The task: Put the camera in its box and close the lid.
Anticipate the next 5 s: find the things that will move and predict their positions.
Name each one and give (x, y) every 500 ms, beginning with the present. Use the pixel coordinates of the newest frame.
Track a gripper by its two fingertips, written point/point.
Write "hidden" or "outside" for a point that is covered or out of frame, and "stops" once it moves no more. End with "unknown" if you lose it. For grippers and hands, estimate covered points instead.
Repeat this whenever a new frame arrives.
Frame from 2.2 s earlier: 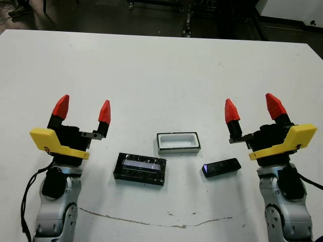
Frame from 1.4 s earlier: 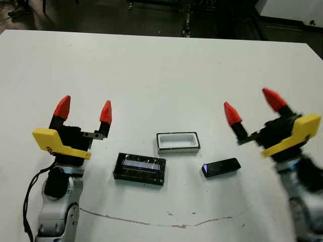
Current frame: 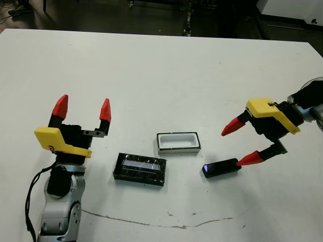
black bar-shaped camera: (222, 168) (222, 168) (222, 168) (222, 168) (221, 168) (221, 156) (211, 136) (196, 114) (183, 119) (180, 124) (183, 128)
right gripper: (236, 164)/(222, 135) (236, 170)/(221, 143) (235, 176)/(221, 151) (234, 182)/(221, 159) (229, 176)/(220, 160) (225, 163)/(222, 151) (215, 144)/(214, 131) (200, 122)/(199, 108) (189, 125)/(185, 113) (186, 129)/(181, 117) (190, 132)/(186, 120)

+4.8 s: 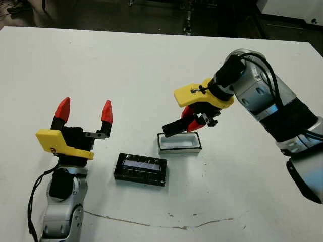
black bar-shaped camera: (179, 126) (185, 129) (185, 131) (184, 134) (181, 137) (178, 139) stops
right gripper: (187, 131)/(181, 119) (192, 134)/(188, 122) (192, 137)/(188, 125) (190, 140)/(186, 127) (188, 142)/(184, 130) (186, 144)/(182, 132) (183, 145)/(180, 133) (181, 146)/(177, 134) (175, 151)/(168, 124) (175, 137)/(165, 105) (182, 108)/(187, 74)

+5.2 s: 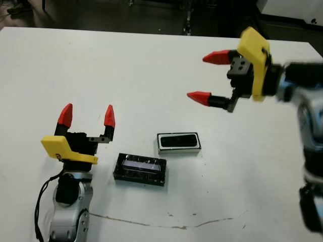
left gripper: (71, 103)/(111, 105) (72, 103)/(112, 104) (72, 103)/(112, 104) (72, 103)/(112, 104) (72, 100)/(112, 103) (70, 93)/(111, 100) (69, 87)/(111, 97) (108, 67)/(122, 107) (127, 106)/(123, 139) (130, 116)/(124, 148) (131, 128)/(125, 160)
right gripper: (187, 94)/(202, 59) (183, 110)/(197, 95) (188, 115)/(193, 110) (189, 124)/(190, 122) (198, 122)/(200, 120) (216, 111)/(218, 109) (233, 99)/(235, 97) (238, 101)/(241, 99) (234, 103)/(237, 102) (233, 102)/(236, 101) (232, 104)/(234, 102)

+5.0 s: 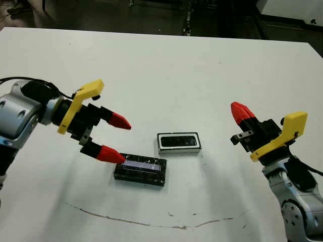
black box lid: (140, 169) (140, 169) (140, 169) (140, 169) (140, 169) (140, 169) (140, 169) (140, 169) (141, 168) (138, 157) (135, 146)
left gripper: (131, 128)/(125, 160) (131, 134)/(126, 169) (132, 139)/(127, 174) (136, 142)/(130, 177) (139, 144)/(132, 180) (138, 146)/(131, 182) (137, 149)/(131, 185) (135, 151)/(130, 186) (137, 149)/(135, 181) (133, 141)/(132, 169) (129, 133)/(130, 157)
right gripper: (232, 104)/(234, 102) (229, 105)/(232, 104) (228, 108)/(231, 106) (225, 111)/(229, 109) stops

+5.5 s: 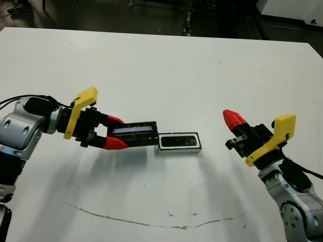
black box lid: (133, 135) (142, 136) (151, 139) (156, 139) (160, 139) (163, 139) (167, 139) (172, 140) (177, 140) (183, 141) (185, 141)
left gripper: (125, 125)/(128, 146) (134, 128)/(138, 147) (142, 131)/(147, 150) (147, 132)/(152, 152) (151, 132)/(156, 152) (155, 132)/(160, 151) (158, 132)/(163, 151) (164, 132)/(168, 152) (168, 132)/(173, 152) (174, 132)/(180, 153) (178, 131)/(183, 153)

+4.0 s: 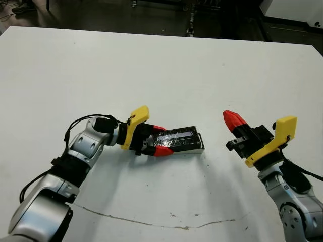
black box lid: (177, 140) (183, 141) (185, 141) (185, 142) (184, 143) (182, 142) stops
left gripper: (168, 132)/(173, 152) (174, 132)/(180, 153) (178, 131)/(183, 153) (183, 131)/(187, 156) (186, 131)/(190, 160) (170, 129)/(174, 159) (143, 127)/(149, 156) (120, 98)/(135, 122) (142, 82)/(157, 96) (171, 104)/(178, 110) (183, 131)/(184, 133)
right gripper: (224, 112)/(227, 110) (224, 112)/(227, 111) (224, 113)/(227, 111) (224, 114)/(226, 112) (223, 114)/(226, 112) (223, 113)/(226, 111) (223, 112)/(226, 110) (222, 112)/(225, 110) (226, 110)/(229, 109) (233, 107)/(236, 105) (237, 104)/(240, 102)

